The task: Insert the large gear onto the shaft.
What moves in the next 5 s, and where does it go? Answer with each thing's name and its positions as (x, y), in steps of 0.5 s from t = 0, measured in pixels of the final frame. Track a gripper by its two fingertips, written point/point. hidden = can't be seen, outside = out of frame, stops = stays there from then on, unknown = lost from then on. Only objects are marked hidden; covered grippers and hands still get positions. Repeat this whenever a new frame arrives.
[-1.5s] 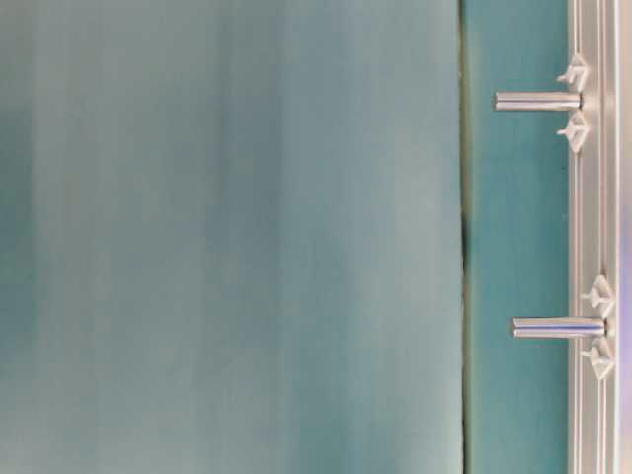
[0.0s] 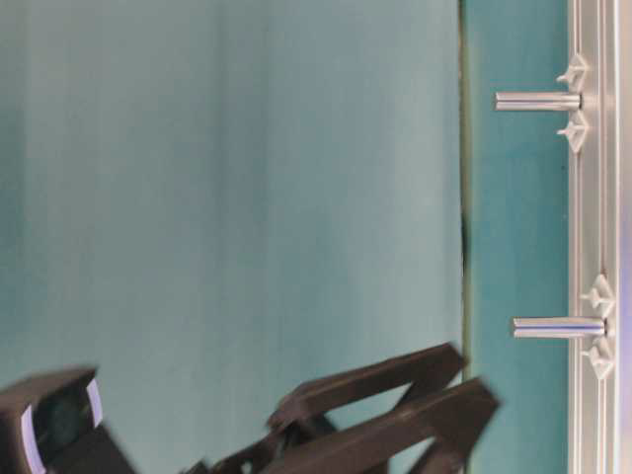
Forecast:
large blue gear: hidden hidden hidden hidden hidden hidden (625, 270) (552, 169) (486, 114) (492, 107) (499, 99)
black robot gripper: (491, 391)/(458, 353) outside outside outside outside outside outside (555, 177)/(514, 174) (486, 106)/(451, 108) (491, 98)/(457, 102) (496, 90)/(463, 95)

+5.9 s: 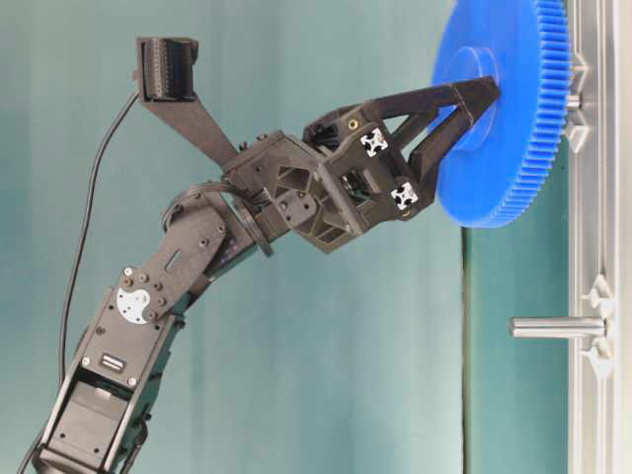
large blue gear: (501, 97) (502, 96) (503, 96) (501, 99) (500, 100) (499, 101) (499, 100) (500, 99) (500, 99) (500, 99) (524, 99)
black robot gripper: (498, 87)/(464, 92) (499, 85)/(466, 90) (500, 83)/(467, 89) (498, 89)/(467, 94) (499, 92)/(468, 96) (500, 93)/(467, 97) (498, 85)/(465, 89) (497, 71)/(461, 76) (430, 43)/(418, 44) (459, 101)/(454, 100) (408, 148)/(403, 146)

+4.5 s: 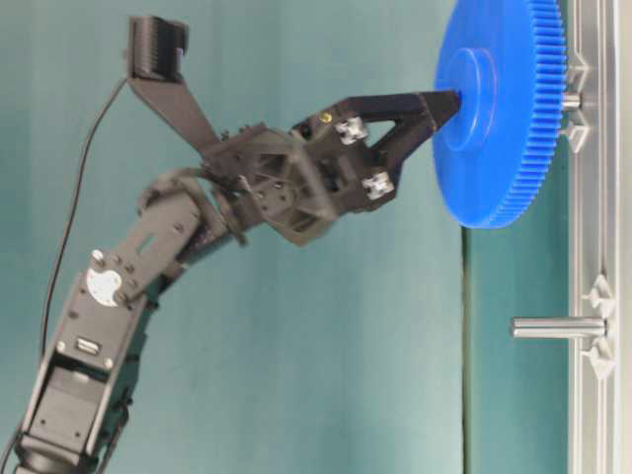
large blue gear: (500, 99) (523, 99) (546, 100) (565, 101) stops
black robot gripper: (460, 100)/(455, 99) (409, 147)/(404, 145) (359, 195)/(352, 191) (316, 240)/(308, 234) (301, 275)/(292, 268) (285, 310)/(275, 301) (276, 337)/(264, 327) (286, 339)/(274, 328) (293, 340)/(279, 328) (303, 339)/(289, 327) (312, 337)/(298, 325)

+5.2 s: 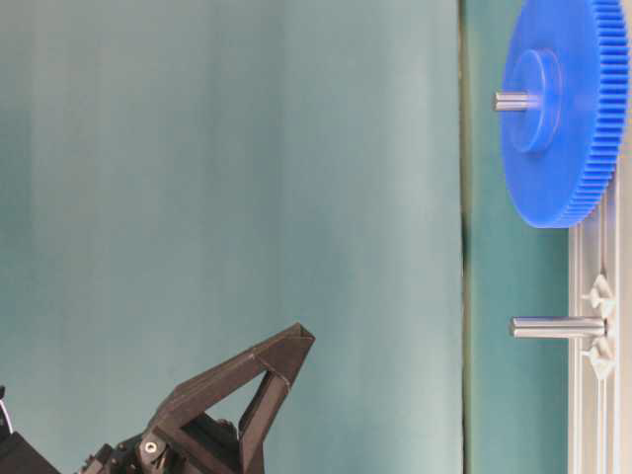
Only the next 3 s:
black robot gripper: (314, 337)/(299, 324) (304, 328)/(289, 316) (297, 322)/(283, 311) (303, 324)/(288, 313) (309, 327)/(294, 316) stops

